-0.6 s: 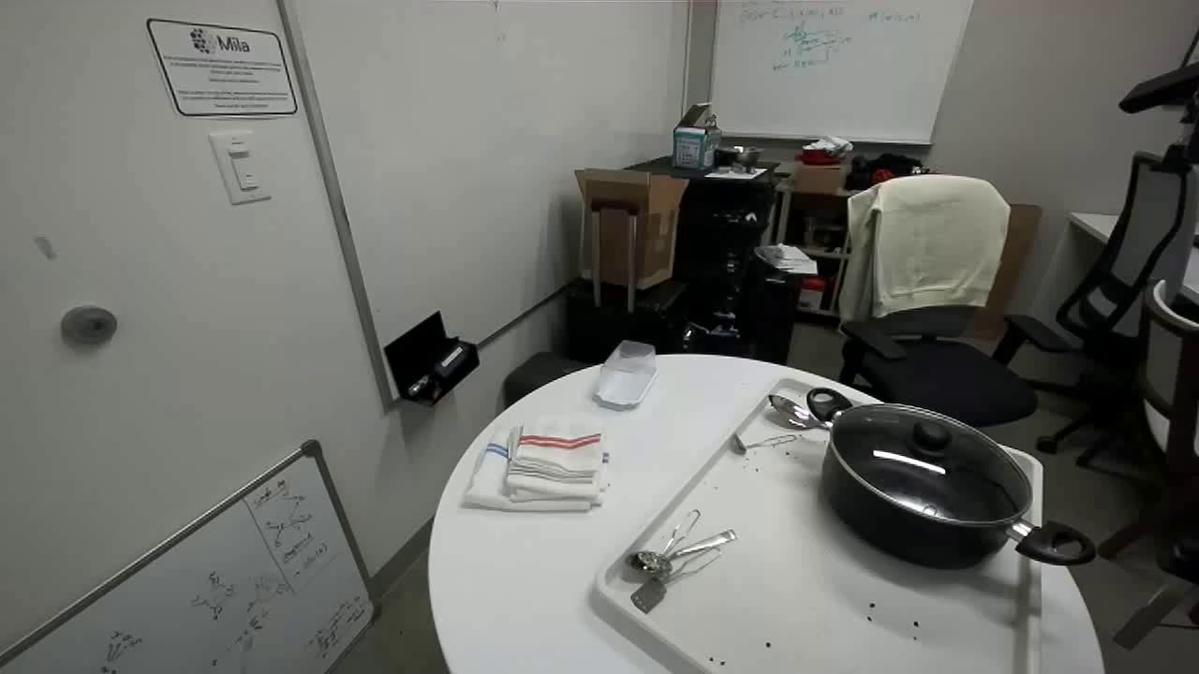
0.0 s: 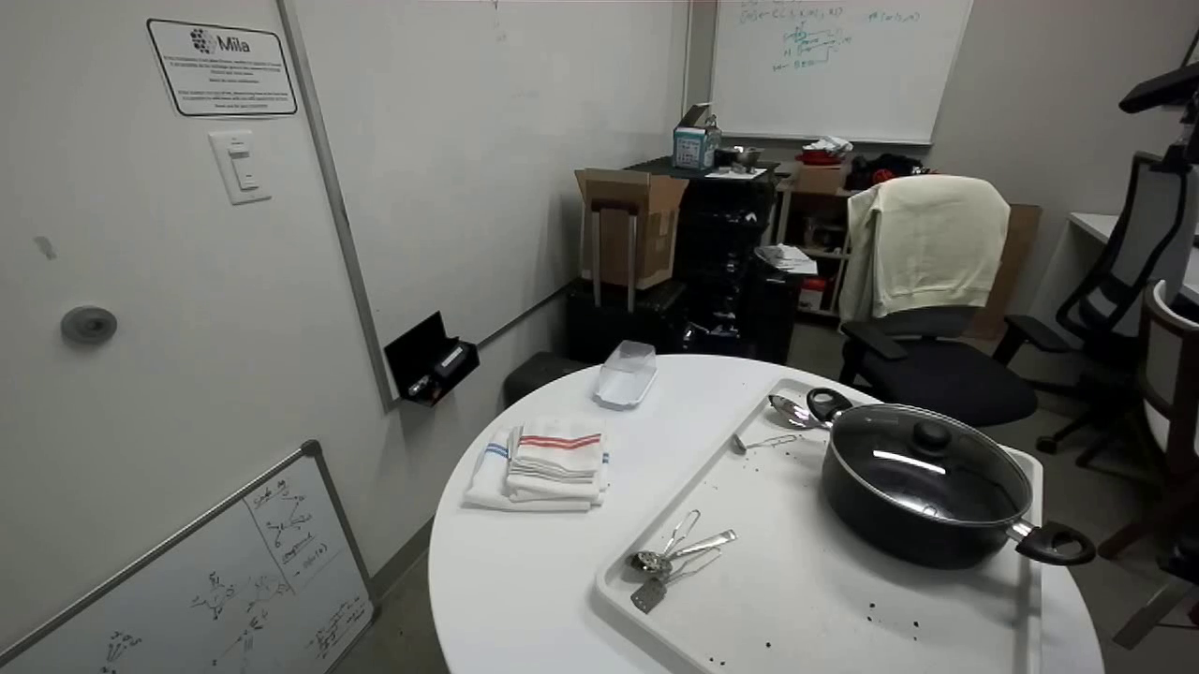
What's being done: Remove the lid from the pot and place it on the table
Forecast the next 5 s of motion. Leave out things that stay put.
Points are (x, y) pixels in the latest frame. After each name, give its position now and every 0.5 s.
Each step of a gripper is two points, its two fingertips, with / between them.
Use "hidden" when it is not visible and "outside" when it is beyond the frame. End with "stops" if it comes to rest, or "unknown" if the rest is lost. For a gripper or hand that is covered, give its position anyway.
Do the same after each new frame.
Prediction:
gripper: (1197, 158)/outside (1185, 172)/outside (1093, 241)/(1089, 255) (1015, 316)/(997, 337) (977, 361)/(947, 384) (964, 393)/(928, 417) (953, 413)/(917, 438) (945, 420)/(910, 445) (934, 430)/(914, 443) (933, 429)/(914, 442) (927, 411)/(909, 424)

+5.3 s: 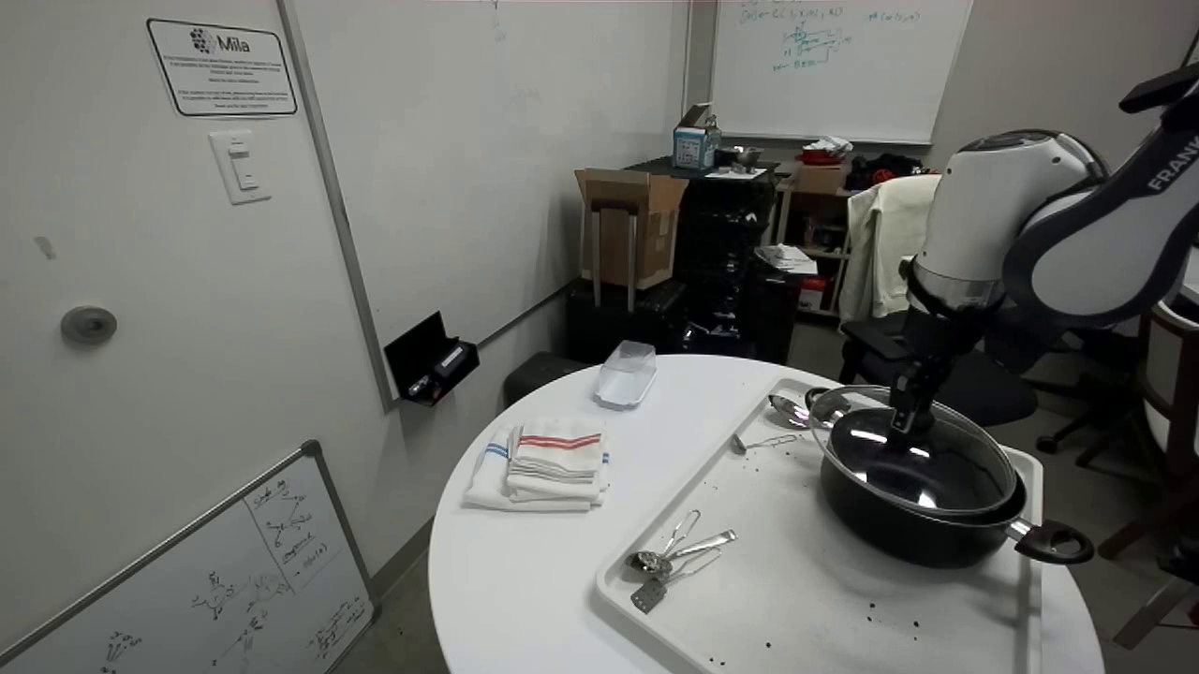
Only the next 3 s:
glass pot lid with black knob: (912, 447) (892, 479) (867, 530) (847, 570) (826, 610) stops
gripper: (916, 412)/(899, 427) (890, 436)/(880, 458) (861, 479)/(858, 510) (829, 526)/(831, 563) (819, 561)/(821, 598) stops

